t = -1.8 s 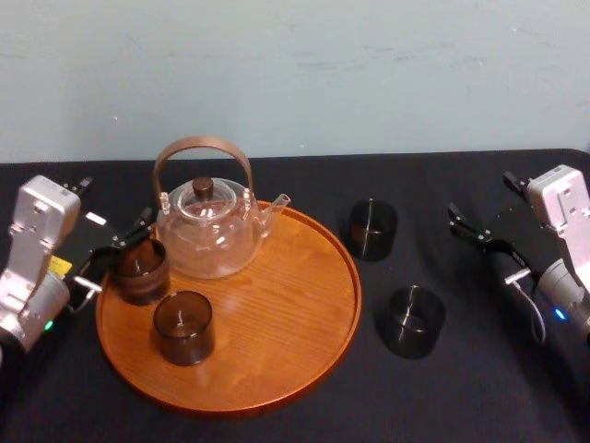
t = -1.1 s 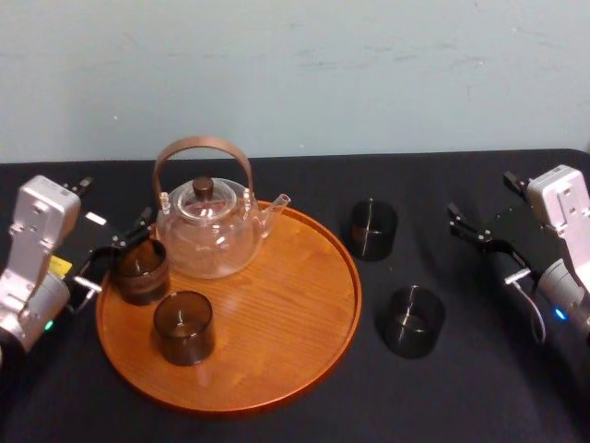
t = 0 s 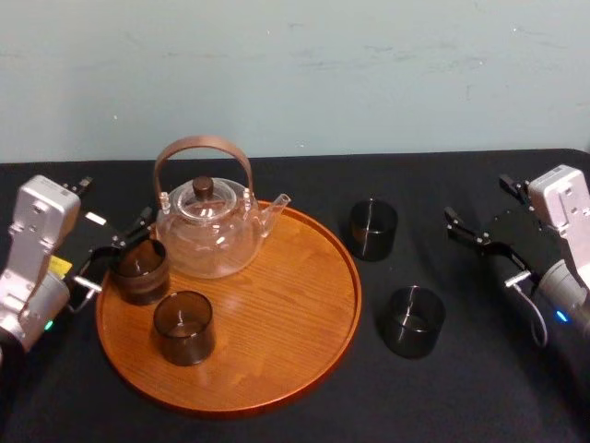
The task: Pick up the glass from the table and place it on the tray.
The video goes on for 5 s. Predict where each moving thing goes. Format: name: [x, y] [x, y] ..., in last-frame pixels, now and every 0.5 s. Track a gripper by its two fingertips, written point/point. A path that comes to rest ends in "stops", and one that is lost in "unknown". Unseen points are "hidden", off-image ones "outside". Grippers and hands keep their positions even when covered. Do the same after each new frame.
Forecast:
robot's right gripper: [450, 207]/[502, 180] [451, 236]/[499, 208] [460, 290]/[502, 254] [455, 338]/[490, 295] [439, 354]/[470, 309] [423, 348]/[455, 306] [411, 340]/[443, 300] [405, 331]/[438, 292] [397, 327]/[429, 288] stops

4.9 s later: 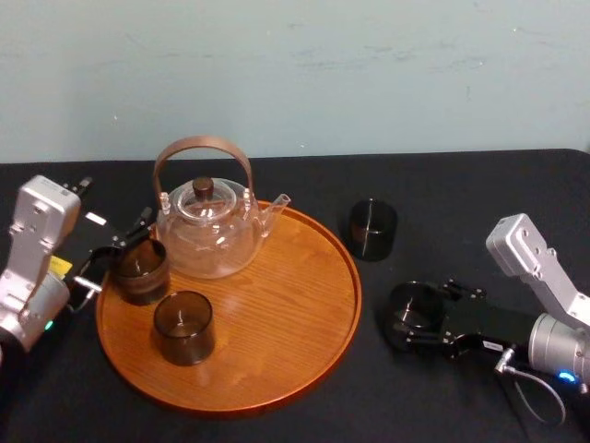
smoky glass cup: [415, 317] [404, 299] [392, 281] [339, 275] [292, 298] [283, 313] [283, 324] stops
robot's right gripper: [396, 325]/[425, 289] [398, 322]/[427, 287] [380, 292]/[408, 253] [318, 284]/[343, 241] [271, 311]/[292, 264] [265, 330]/[286, 285] [267, 336]/[288, 293] [267, 338]/[289, 293] [267, 339]/[290, 291] [272, 342]/[294, 293] [311, 344]/[332, 294]

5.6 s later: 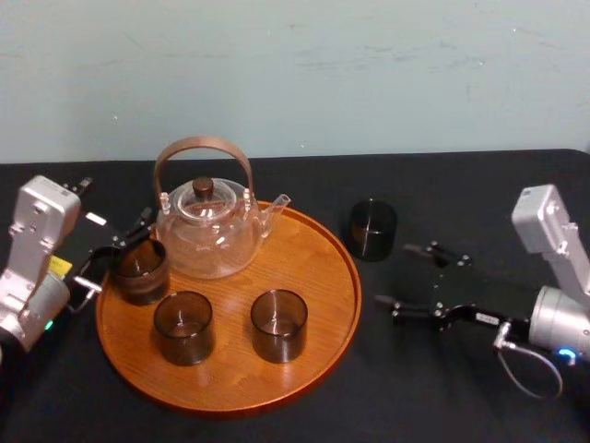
robot's right gripper: [377, 295]/[405, 250] [408, 264]/[445, 233] [399, 253]/[437, 227] [386, 243]/[425, 219] [371, 244]/[409, 219] [363, 237]/[401, 213] [359, 230]/[398, 206] [355, 226]/[394, 203] [351, 231]/[390, 208] stops

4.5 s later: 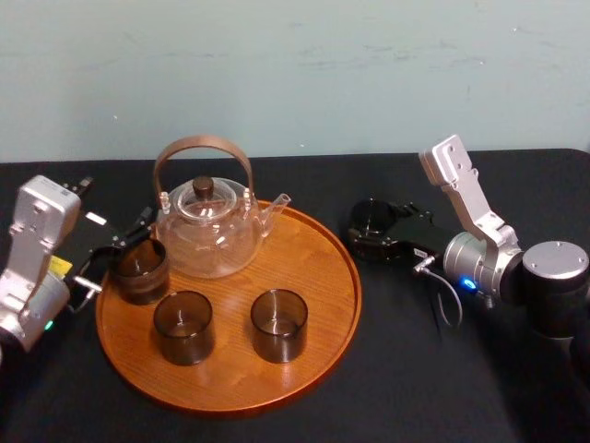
smoky glass cup: [372, 230] [372, 230] [373, 214] [374, 196] [332, 217] [315, 235] [307, 250] [307, 261] [308, 264] [304, 269] [304, 269]
robot's right gripper: [352, 230]/[390, 207] [353, 229]/[388, 208] [357, 223]/[392, 201] [361, 193]/[397, 167] [314, 222]/[344, 186] [287, 245]/[316, 209] [289, 256]/[317, 222] [289, 268]/[317, 236] [290, 270]/[318, 238] stops

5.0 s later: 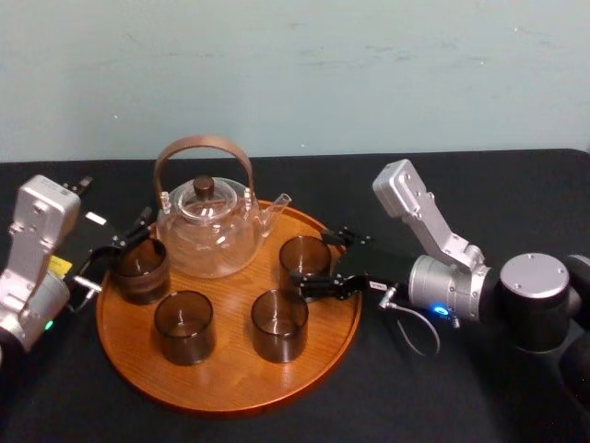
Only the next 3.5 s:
robot's right gripper: [291, 272]/[322, 236] [323, 280]/[353, 243] [369, 255]/[402, 216] [423, 205]/[470, 179] [434, 214]/[484, 194] stops

